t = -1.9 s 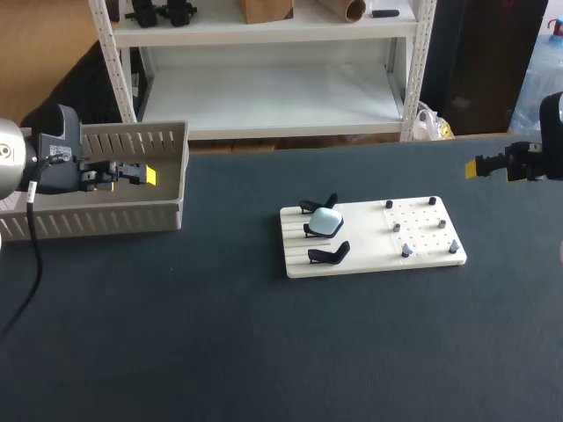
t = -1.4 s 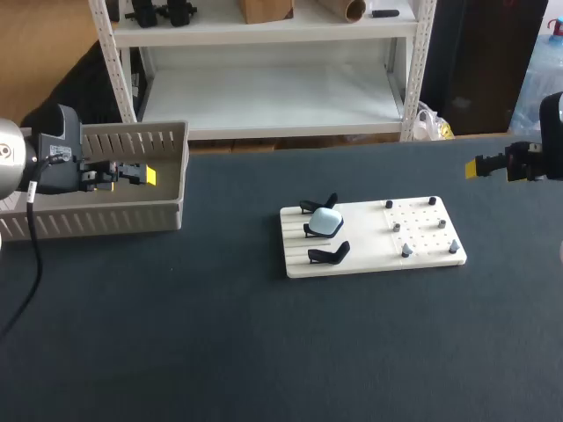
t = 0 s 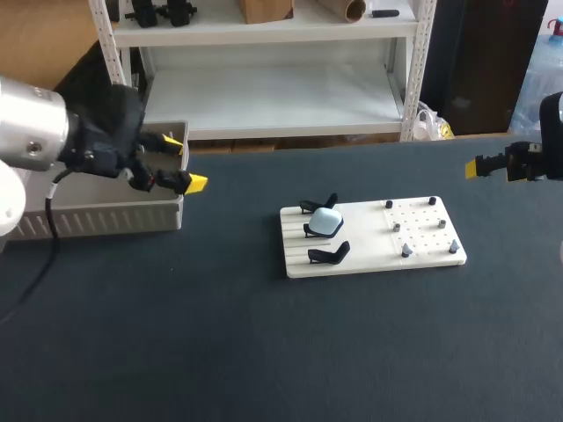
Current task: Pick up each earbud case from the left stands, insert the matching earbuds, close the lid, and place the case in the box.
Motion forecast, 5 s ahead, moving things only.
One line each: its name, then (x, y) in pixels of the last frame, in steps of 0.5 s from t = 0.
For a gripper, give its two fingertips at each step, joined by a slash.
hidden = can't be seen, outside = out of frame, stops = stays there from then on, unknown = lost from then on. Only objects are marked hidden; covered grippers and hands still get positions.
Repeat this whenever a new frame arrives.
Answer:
robot's left gripper: (181, 151)/(202, 182) (231, 168)/(239, 204) (259, 192)/(262, 223) (280, 207)/(282, 229) (300, 212)/(302, 229) (309, 214)/(310, 230) (315, 216)/(317, 231) (317, 217)/(319, 229) (320, 218)/(321, 231) stops

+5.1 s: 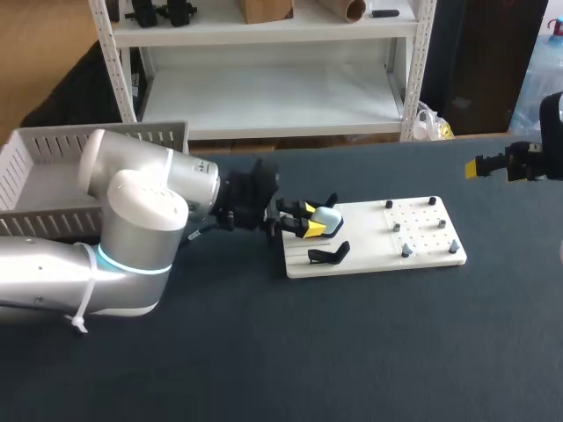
light blue earbud case: (325, 220) (321, 210) (317, 199) (312, 189) (319, 189) (325, 188) stops
robot's left gripper: (321, 219)/(323, 228) (315, 199)/(316, 208) (310, 187)/(311, 197) (309, 188)/(310, 198) (316, 189)/(317, 199) (324, 185)/(325, 196) stops
robot's right gripper: (470, 173)/(508, 176) (470, 173)/(508, 176) (470, 173)/(508, 176) (470, 173)/(508, 176) (470, 173)/(508, 176) (452, 182)/(489, 179) (414, 193)/(449, 181) (387, 208)/(420, 192) (348, 213)/(383, 197) (338, 203)/(372, 188) (335, 201)/(371, 187)

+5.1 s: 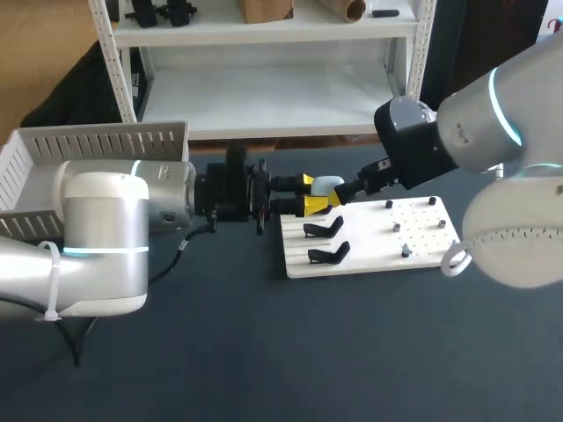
robot's right gripper: (335, 201)/(371, 187) (335, 200)/(372, 186) (334, 194)/(372, 181) (339, 177)/(377, 162) (407, 194)/(447, 173) (440, 234)/(483, 213) (444, 253)/(479, 234) (451, 252)/(472, 240) (452, 253)/(470, 243) (453, 252)/(467, 245) (455, 250)/(464, 246)

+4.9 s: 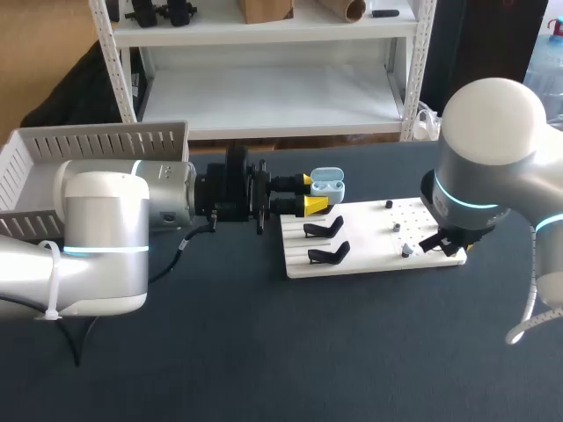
light blue earbud case: (327, 186) (327, 186) (327, 186) (327, 186) (327, 186) (331, 189) (336, 193) (340, 196) stops
light blue earbud: hidden hidden (444, 220) (404, 202) (389, 196) (372, 188) (366, 182) (364, 177) (360, 178) (356, 183) (353, 189)
robot's left gripper: (326, 188)/(327, 199) (326, 188)/(327, 199) (326, 188)/(327, 199) (326, 188)/(327, 199) (326, 188)/(327, 199) (328, 190)/(329, 200) (340, 200)/(341, 212) stops
robot's right gripper: (455, 250)/(464, 246) (456, 243)/(464, 238) (445, 222)/(454, 217) (399, 203)/(408, 197) (385, 198)/(395, 192) (367, 192)/(378, 189) (362, 185)/(373, 183) (364, 187)/(375, 186) (359, 179)/(371, 179) (354, 184)/(365, 185) (353, 189)/(364, 190)

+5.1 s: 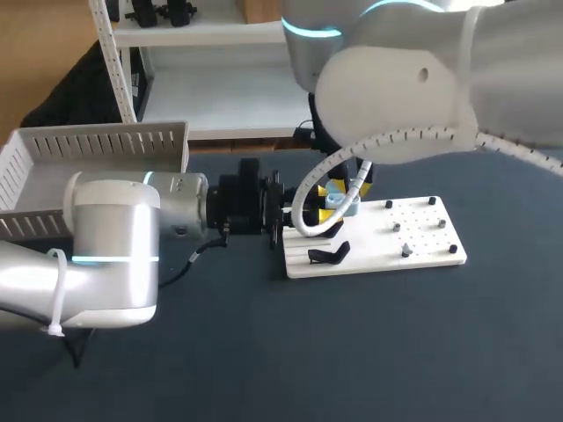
robot's right gripper: (352, 190)/(363, 192) (348, 191)/(359, 192) (347, 192)/(358, 193) (348, 193)/(358, 194) (351, 193)/(361, 194) (350, 197)/(360, 198) (339, 187)/(361, 189) (394, 176)/(413, 178) (419, 200)/(442, 204) (414, 232)/(435, 239) (406, 244)/(427, 252)

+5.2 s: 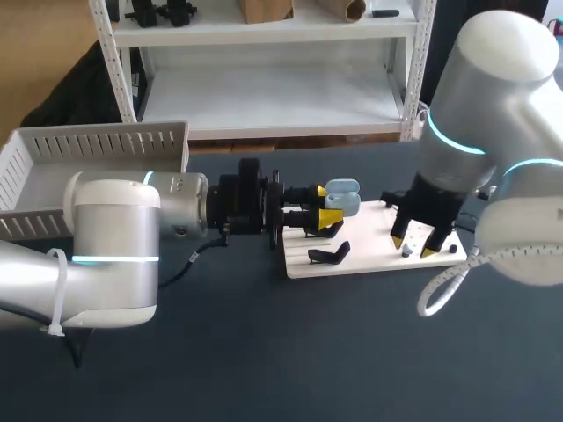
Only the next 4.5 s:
light blue earbud case: (342, 198) (342, 198) (332, 204) (329, 207) stops
light blue earbud: (350, 198) (350, 198) (340, 204) stops
robot's left gripper: (341, 200)/(342, 212) (341, 200)/(342, 212) (330, 206)/(331, 218) stops
robot's right gripper: (403, 246)/(423, 254) (401, 244)/(420, 252) (403, 244)/(422, 252) (401, 247)/(420, 255) (401, 248)/(418, 255) (403, 248)/(420, 255) (403, 249)/(419, 255) (405, 250)/(416, 255) (405, 249)/(415, 253) (411, 238)/(420, 242)

